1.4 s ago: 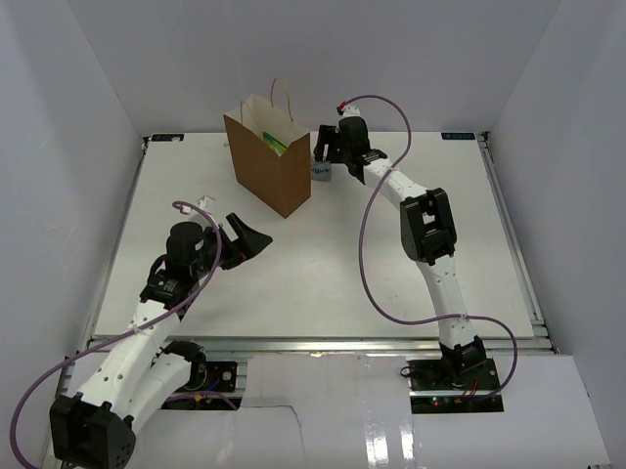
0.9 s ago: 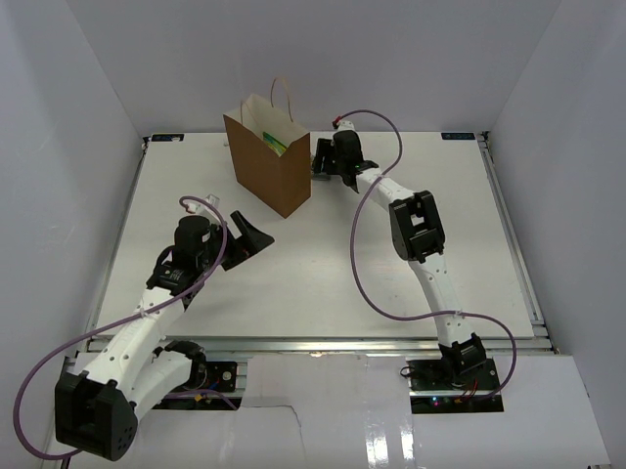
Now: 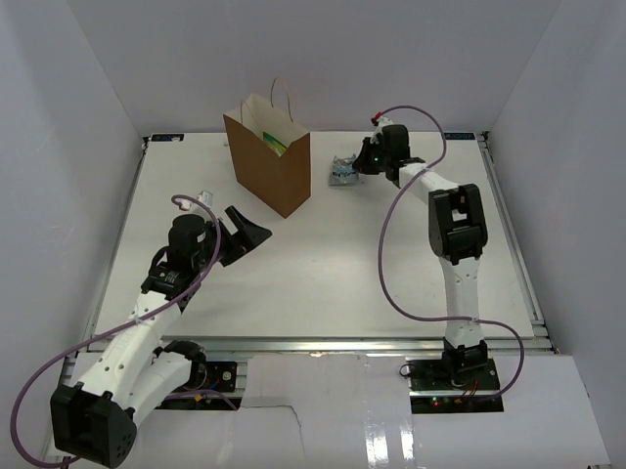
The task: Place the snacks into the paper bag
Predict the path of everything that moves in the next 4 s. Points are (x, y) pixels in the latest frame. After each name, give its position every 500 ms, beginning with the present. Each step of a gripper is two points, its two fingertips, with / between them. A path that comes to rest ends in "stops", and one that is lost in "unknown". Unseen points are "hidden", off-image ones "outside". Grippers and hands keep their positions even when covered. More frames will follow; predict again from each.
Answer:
blue and silver snack packet: (343, 171) (355, 153) (310, 125) (281, 129) hidden hidden hidden hidden hidden
robot's left gripper: (249, 245)/(270, 232) (253, 240)/(273, 230) (253, 240)/(273, 232) (247, 244)/(266, 237) (246, 246)/(266, 240) (238, 232)/(264, 229) (238, 227)/(264, 226) (233, 228)/(259, 227) (231, 230)/(257, 229)
robot's right gripper: (354, 165)/(354, 165) (365, 157)/(365, 157) (299, 105)/(300, 105) (290, 105)/(290, 105) (294, 127)/(318, 103) (410, 192)/(441, 183) (434, 213)/(469, 209) (441, 218)/(478, 217) (443, 220)/(480, 219)

